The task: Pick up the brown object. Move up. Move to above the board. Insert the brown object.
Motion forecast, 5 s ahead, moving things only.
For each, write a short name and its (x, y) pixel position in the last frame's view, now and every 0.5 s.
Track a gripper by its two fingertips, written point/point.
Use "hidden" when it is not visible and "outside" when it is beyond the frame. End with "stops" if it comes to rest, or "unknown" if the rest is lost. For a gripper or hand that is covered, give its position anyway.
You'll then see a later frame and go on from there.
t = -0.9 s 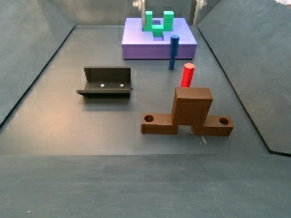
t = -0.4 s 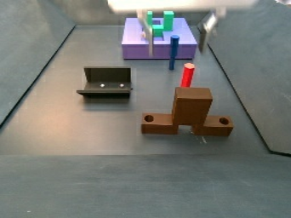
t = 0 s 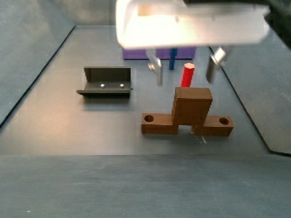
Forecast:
brown T-shaped block with two holes: (189, 114) (189, 114) (190, 113) (191, 113) (193, 112) (194, 109) (195, 105) (205, 72) (215, 41) hidden hidden
gripper: (159, 82)/(206, 80) (174, 90)/(222, 90) (173, 98)/(219, 97) (181, 106)/(208, 106) (183, 105)/(203, 105) (186, 102)/(206, 103) (184, 97)/(205, 98) (189, 75)/(212, 75) outside outside outside

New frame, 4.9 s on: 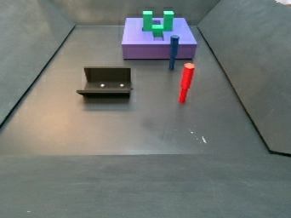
brown T-shaped block with two holes: hidden hidden hidden hidden hidden (165, 1) (161, 2) (151, 3) (153, 3) (156, 6) (158, 10)

